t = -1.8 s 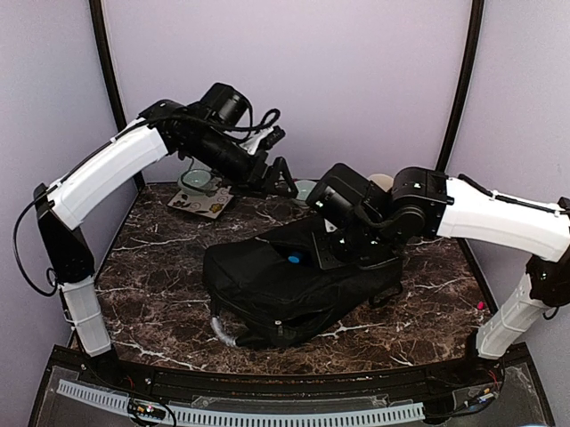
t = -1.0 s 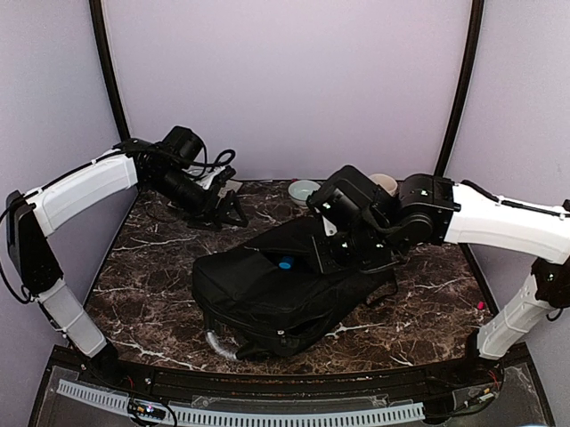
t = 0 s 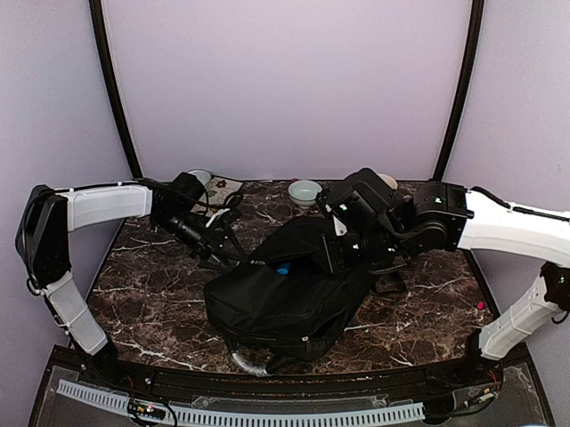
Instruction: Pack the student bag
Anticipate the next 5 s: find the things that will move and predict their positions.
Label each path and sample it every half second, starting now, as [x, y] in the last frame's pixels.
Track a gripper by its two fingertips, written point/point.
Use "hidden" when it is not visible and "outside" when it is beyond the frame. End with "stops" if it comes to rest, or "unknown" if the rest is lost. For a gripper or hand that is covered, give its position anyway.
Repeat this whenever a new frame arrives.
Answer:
black backpack: [290, 289] [290, 287] [288, 284] [287, 278] [287, 271] [284, 269] [281, 267] [281, 268] [281, 269] [281, 270] [288, 258]
robot's left gripper: [232, 270]/[245, 260] [230, 278]/[243, 269] [238, 269]/[242, 261] [244, 249]/[245, 247] [245, 232]/[246, 230] [246, 231]/[247, 230] [242, 232]/[243, 231] [238, 236]/[239, 235] [236, 235]/[237, 235] [239, 235]/[240, 234] [246, 223]/[248, 223]
robot's right gripper: [318, 258]/[319, 258] [318, 255]/[318, 255] [319, 251]/[320, 251] [308, 263]/[326, 258] [270, 245]/[282, 233] [254, 232]/[259, 226] [250, 236]/[259, 225] [253, 221]/[262, 211] [252, 215]/[260, 207] [229, 204]/[240, 196] [265, 199]/[277, 198]

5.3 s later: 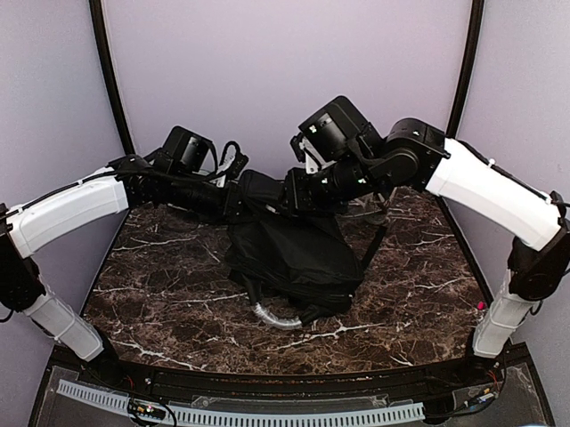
black backpack: [293, 248] [303, 248] [305, 249] [305, 249] [305, 249] [305, 248] stops
robot's left gripper: [257, 218]/[259, 218] [272, 218]/[275, 217] [274, 218]/[276, 218] [276, 220]/[278, 219] [280, 222]/[283, 222] [282, 223]/[284, 223] [282, 222]/[284, 223] [287, 217]/[289, 217] stops
robot's right gripper: [278, 207]/[293, 208] [287, 224]/[310, 230] [283, 208]/[305, 217] [282, 206]/[303, 215] [290, 213]/[300, 217] [305, 214]/[313, 218] [309, 218]/[317, 222] [313, 203]/[323, 207] [310, 209]/[322, 211] [308, 218]/[318, 219] [315, 218]/[315, 218]

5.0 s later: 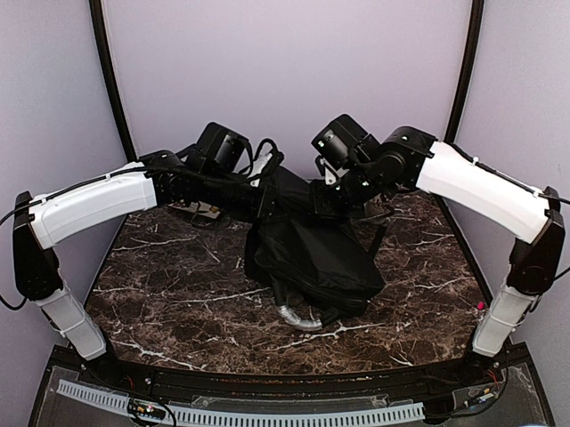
black backpack: [309, 246] [306, 249] [304, 255] [301, 256] [301, 256] [298, 259] [291, 266] [280, 278] stops
robot's left gripper: [288, 216]/[290, 217] [284, 220]/[286, 221] [275, 226]/[277, 227] [271, 229]/[273, 229] [271, 228]/[273, 229] [266, 233]/[268, 233] [255, 245]/[258, 246] [217, 240]/[243, 247] [179, 198]/[216, 208] [135, 225]/[164, 232] [129, 230]/[154, 232]
robot's right gripper: [315, 218]/[315, 218] [321, 232]/[322, 232] [333, 251]/[333, 251] [344, 262]/[344, 262] [354, 267]/[354, 267] [359, 274]/[360, 274] [354, 284]/[356, 284] [341, 267]/[369, 271] [365, 208]/[394, 207] [420, 149]/[453, 160] [429, 141]/[464, 159]

